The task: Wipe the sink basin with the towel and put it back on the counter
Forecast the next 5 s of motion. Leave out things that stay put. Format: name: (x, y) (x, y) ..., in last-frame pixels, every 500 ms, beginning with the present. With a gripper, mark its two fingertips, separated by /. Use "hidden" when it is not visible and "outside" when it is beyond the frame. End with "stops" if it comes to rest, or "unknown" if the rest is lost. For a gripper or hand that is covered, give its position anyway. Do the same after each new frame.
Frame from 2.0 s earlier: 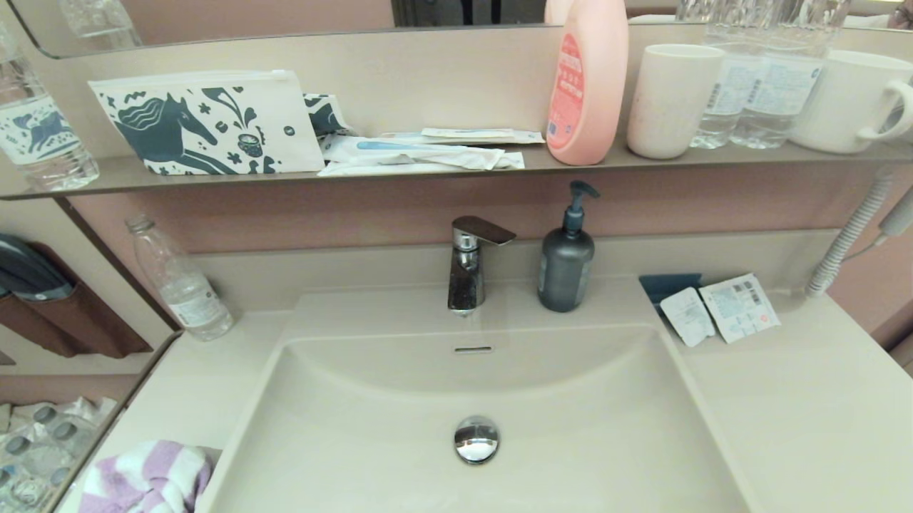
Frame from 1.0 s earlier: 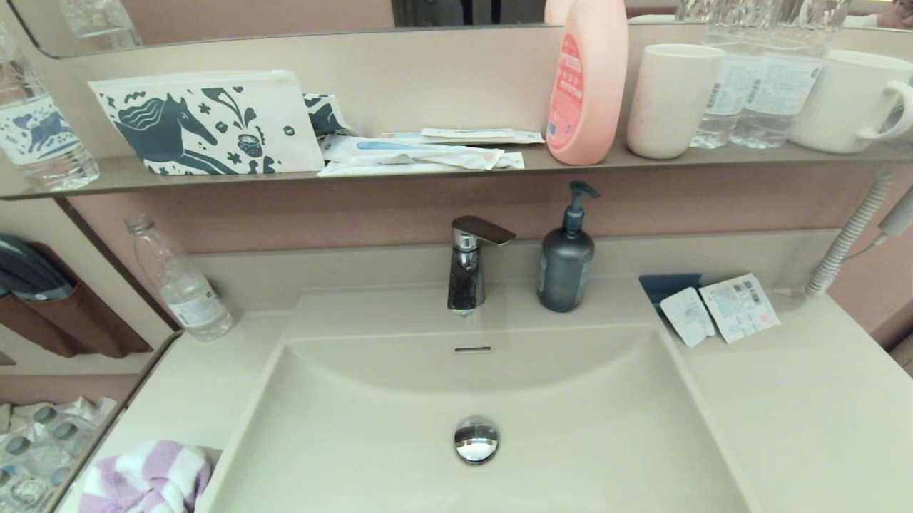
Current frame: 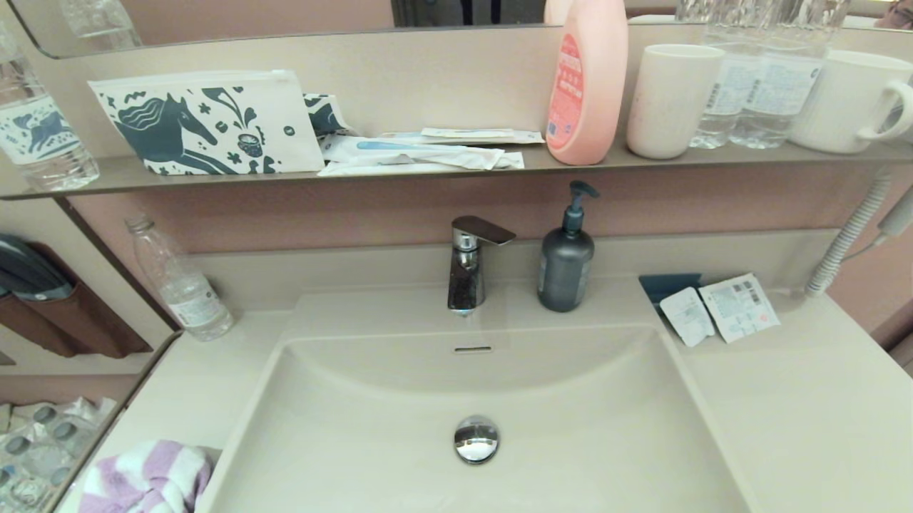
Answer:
robot's right gripper: outside (868, 356)/(869, 355) (635, 285)/(636, 285) (525, 278)/(526, 277) (481, 251)/(482, 251) (467, 222)/(468, 221) (461, 219)/(462, 218) (468, 253)/(469, 252) (495, 247)/(496, 246) (492, 209)/(493, 208) (497, 223)/(498, 223)

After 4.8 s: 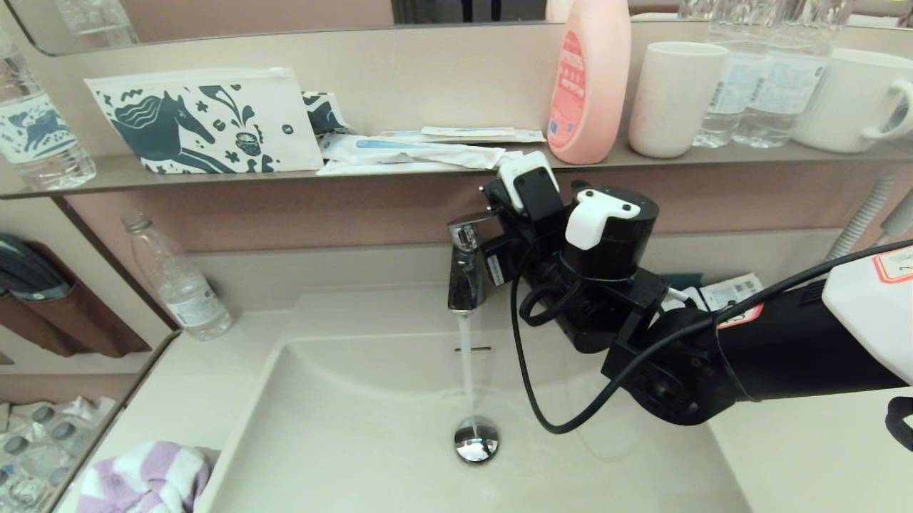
robot's right gripper: (493, 207)/(494, 207) (509, 237)/(510, 236) (499, 192)/(500, 191) (469, 186)/(470, 186) (468, 212)/(469, 211) (480, 225)/(481, 224) (498, 242)/(499, 241) (709, 255)/(710, 255) outside outside outside

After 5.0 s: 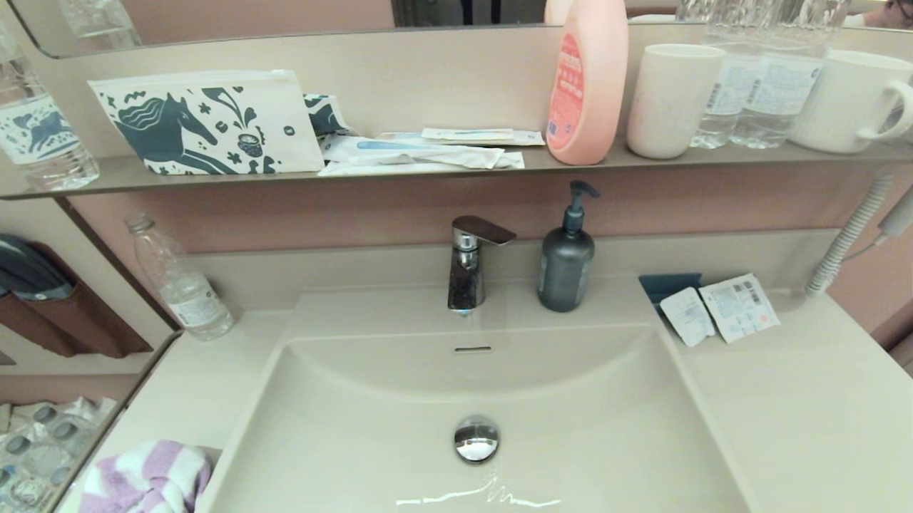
robot's left gripper: outside outside outside outside outside outside (70, 501)/(72, 501) (144, 444)/(146, 444) (75, 476)/(77, 476) (71, 472)/(73, 472) (96, 471)/(104, 470)

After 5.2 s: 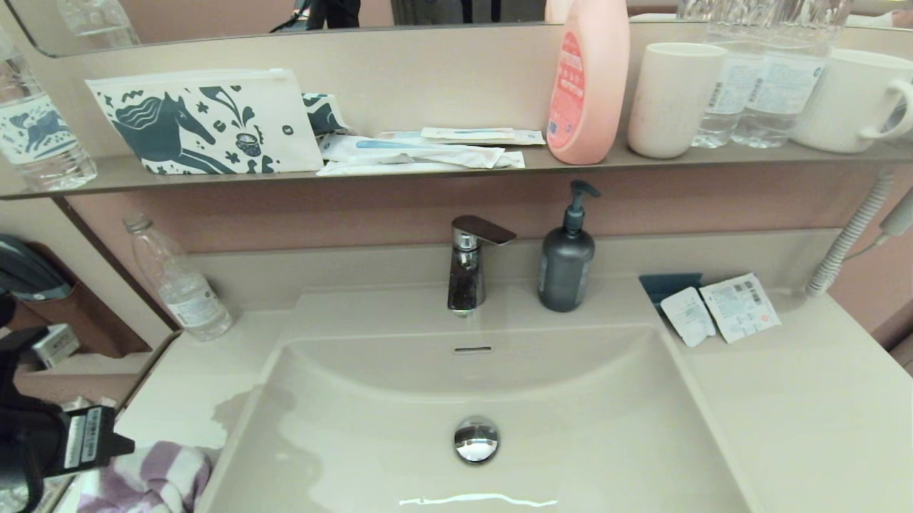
purple and white striped towel: (146, 483) (146, 483) (148, 483) (153, 483) (150, 483) (121, 471) (94, 452) (126, 450) (273, 455) (418, 462) (510, 473)
robot's left gripper: (82, 467)/(122, 458) (53, 485)/(140, 465) (84, 500)/(177, 475) outside/(200, 494) (138, 511)/(169, 503) (105, 473)/(120, 470) (57, 435)/(73, 428) (63, 445)/(76, 437) (243, 376)/(255, 370) (416, 440)/(429, 436) (531, 462)/(545, 461)

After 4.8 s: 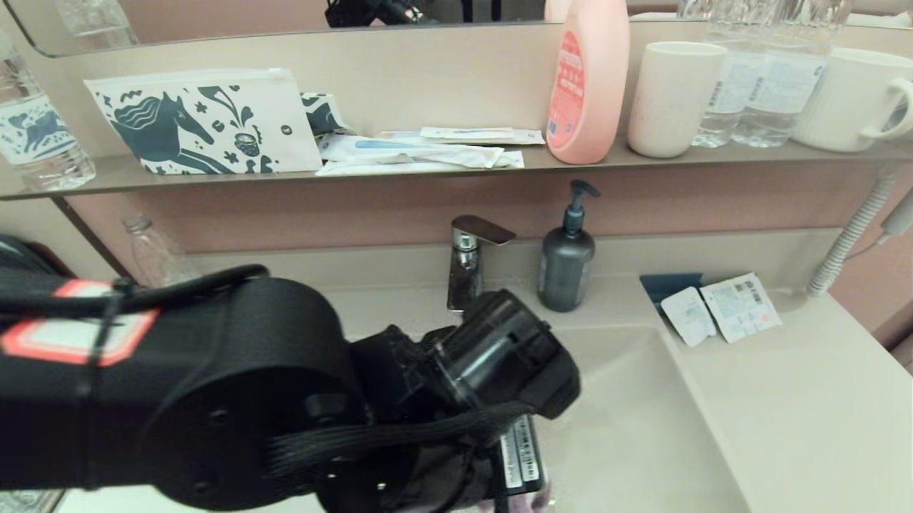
purple and white striped towel: (485, 477) (547, 466) (567, 491) hidden hidden (473, 505) (433, 497) (388, 476) (385, 448) (421, 438) (467, 442)
robot's left gripper: (490, 468)/(504, 466) (564, 445)/(578, 444) (585, 465)/(597, 464) (578, 500)/(590, 499) outside outside outside (368, 480)/(378, 482) (387, 416)/(396, 417) (455, 410)/(464, 410) (504, 410)/(513, 410)

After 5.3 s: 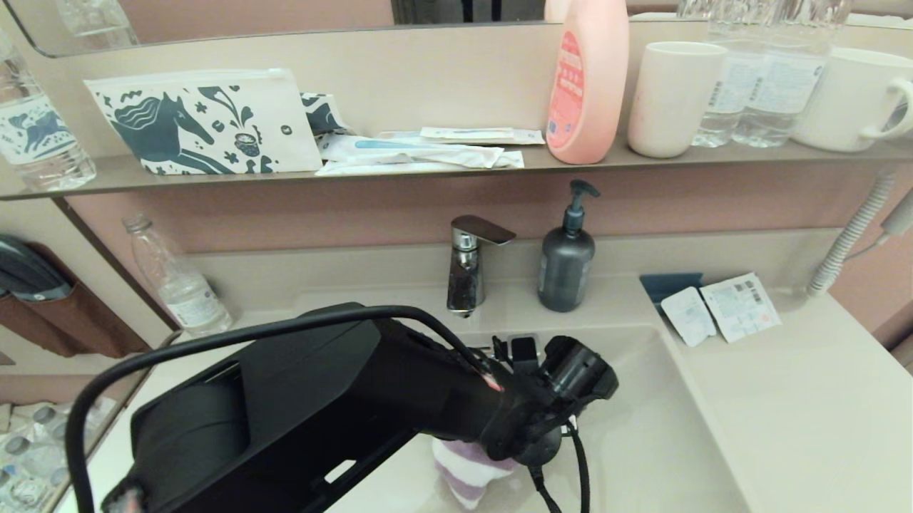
purple and white striped towel: (492, 446) (504, 476) (462, 496) (403, 485) (399, 452) (426, 432) (463, 434) (492, 441) (484, 465) (426, 480) (392, 463)
robot's left gripper: (530, 411)/(539, 411) (546, 462)/(557, 462) outside (426, 503)/(437, 504) (419, 434)/(427, 436) (454, 414)/(462, 415) (507, 419)/(516, 421) (542, 427)/(551, 429) (539, 497)/(550, 500) outside (411, 458)/(420, 462)

